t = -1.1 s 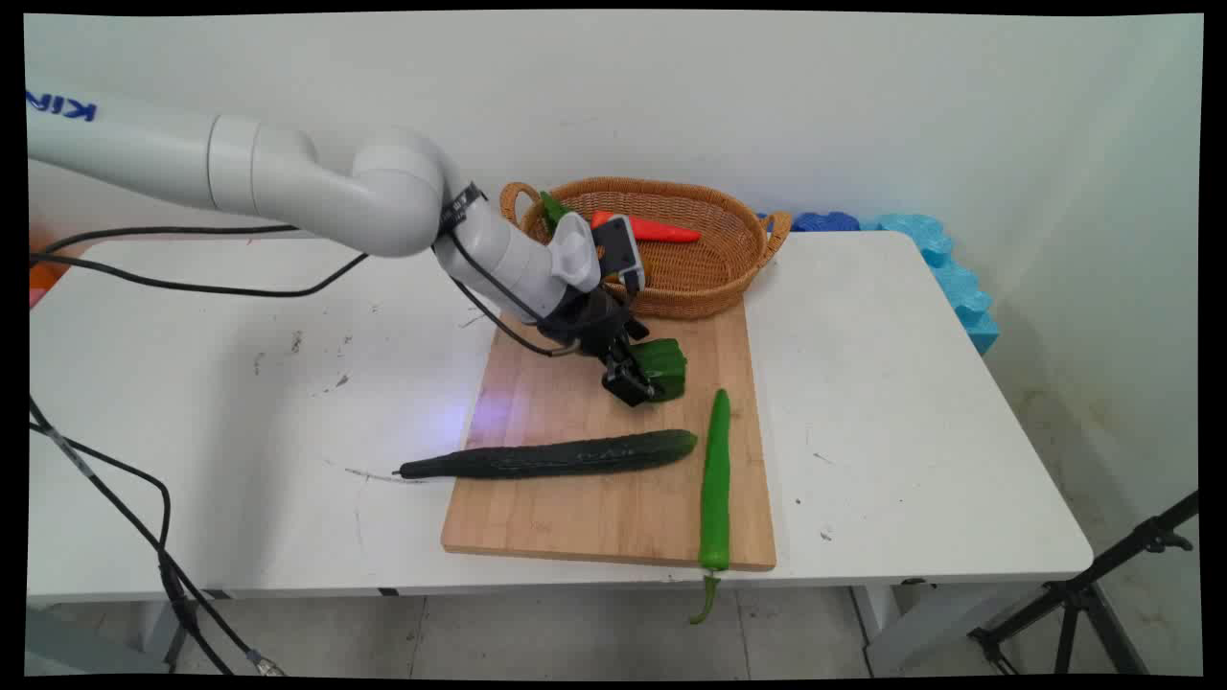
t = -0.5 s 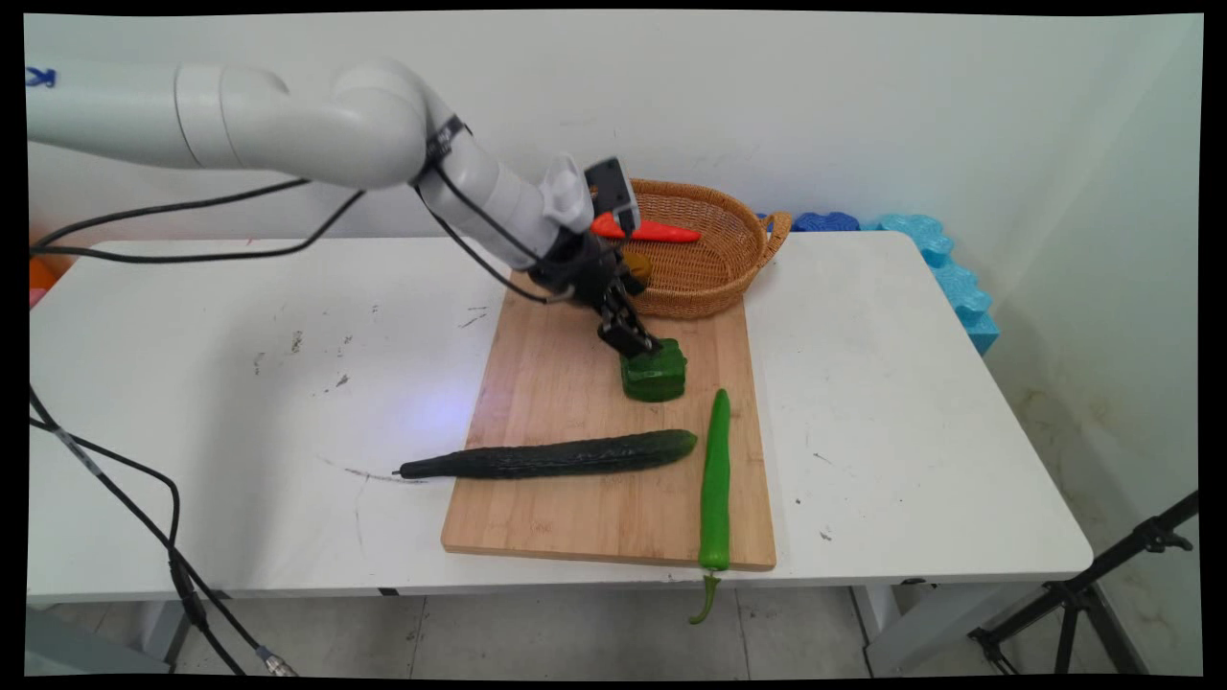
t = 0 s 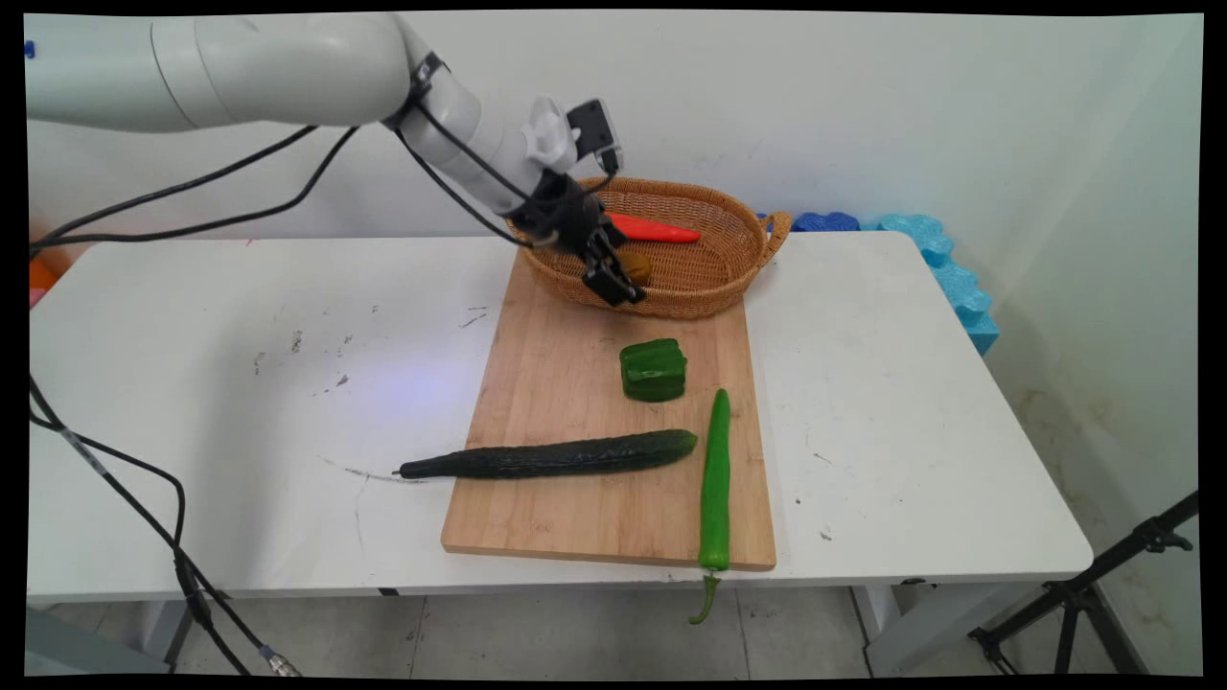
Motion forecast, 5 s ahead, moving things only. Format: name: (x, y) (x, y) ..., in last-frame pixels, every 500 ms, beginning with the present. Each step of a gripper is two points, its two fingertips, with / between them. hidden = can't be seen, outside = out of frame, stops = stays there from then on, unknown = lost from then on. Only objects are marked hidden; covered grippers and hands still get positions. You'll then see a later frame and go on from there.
brown potato: (619, 270) (619, 270) (619, 270) (619, 270) (620, 270) (621, 268) (623, 261) (618, 241) (593, 262) (567, 286) (564, 317)
black robot gripper: (631, 303)/(625, 241) (613, 270)/(609, 216) (613, 265)/(607, 215) (621, 274)/(615, 227) (626, 281)/(621, 240) (627, 281)/(623, 251) (629, 274)/(625, 243) (623, 256)/(620, 225) (594, 278)/(593, 247) (564, 303)/(566, 271) (560, 334)/(563, 301)

